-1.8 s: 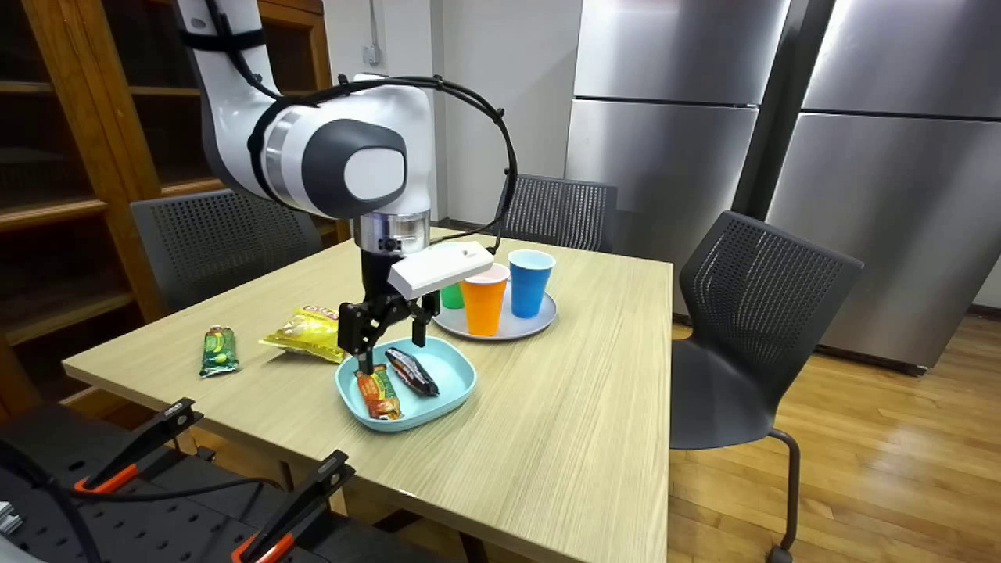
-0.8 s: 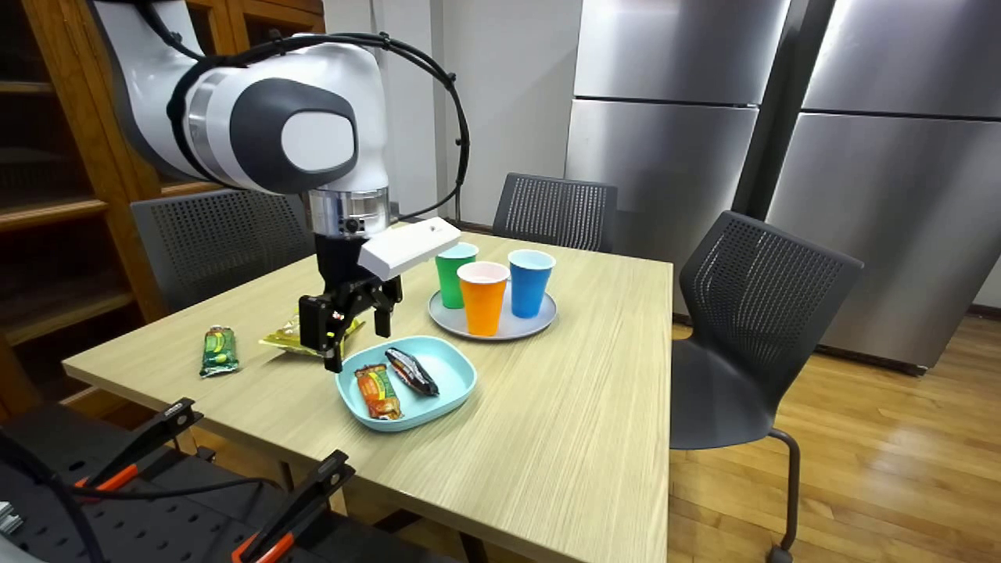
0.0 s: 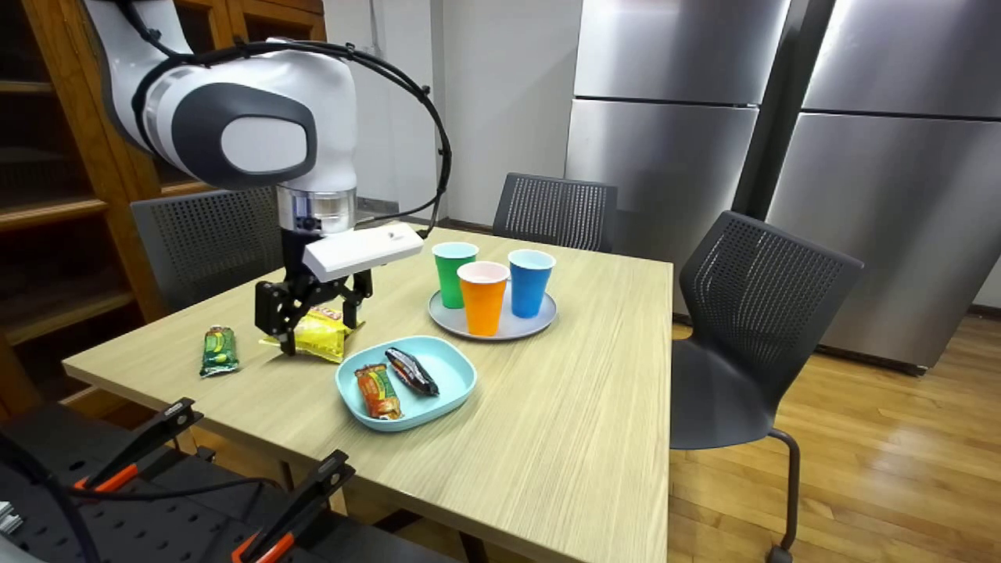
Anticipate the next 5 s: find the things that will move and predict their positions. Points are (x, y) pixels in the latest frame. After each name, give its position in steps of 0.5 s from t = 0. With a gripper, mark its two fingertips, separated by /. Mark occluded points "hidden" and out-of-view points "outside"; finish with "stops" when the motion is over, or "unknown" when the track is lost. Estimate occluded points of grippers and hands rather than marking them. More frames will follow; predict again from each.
gripper: (346, 326)/(293, 352) (329, 309)/(274, 333) (322, 310)/(265, 332) (302, 309)/(245, 328) (300, 311)/(243, 330) (283, 310)/(223, 327) (261, 311)/(198, 326) (254, 327)/(192, 340) (248, 338)/(188, 352) (248, 336)/(188, 350) (248, 339)/(205, 350)

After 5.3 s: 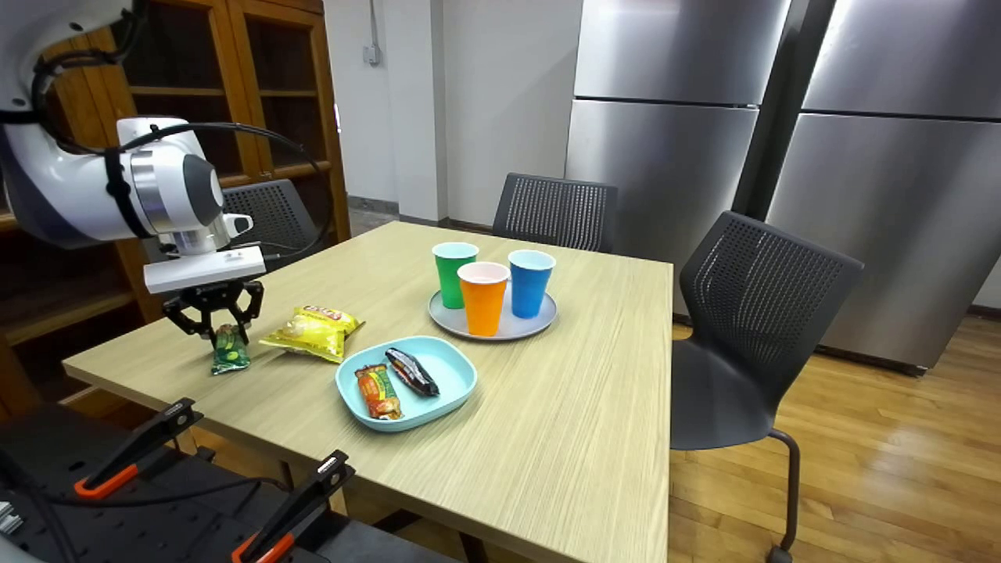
green snack bar: (228, 349) (225, 337) (232, 305) (260, 286) (313, 285) (366, 285) (401, 304) (428, 322) (437, 336) (440, 353) (440, 365)
gripper: (244, 340)/(219, 348) (238, 329)/(214, 337) (245, 299)/(221, 307) (272, 282)/(249, 289) (322, 280)/(299, 288) (370, 279)/(349, 287) (410, 295)/(391, 304) (425, 317)/(407, 326) (434, 326)/(417, 336) (435, 344)/(417, 353) (436, 348)/(415, 359)

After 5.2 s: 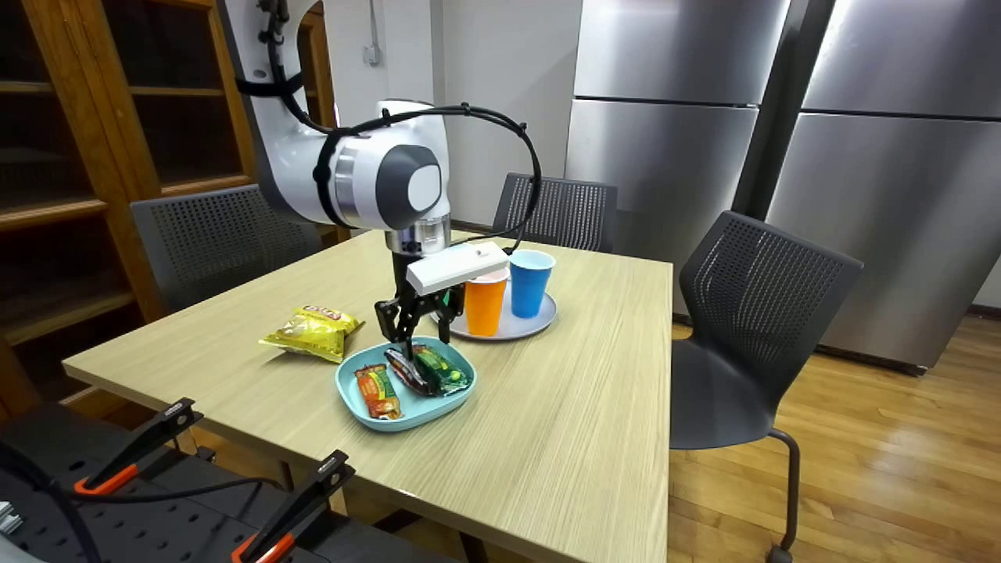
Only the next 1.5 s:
gripper: (441, 343)/(410, 358) (435, 328)/(389, 351) (420, 321)/(365, 336) (415, 324)/(354, 332)

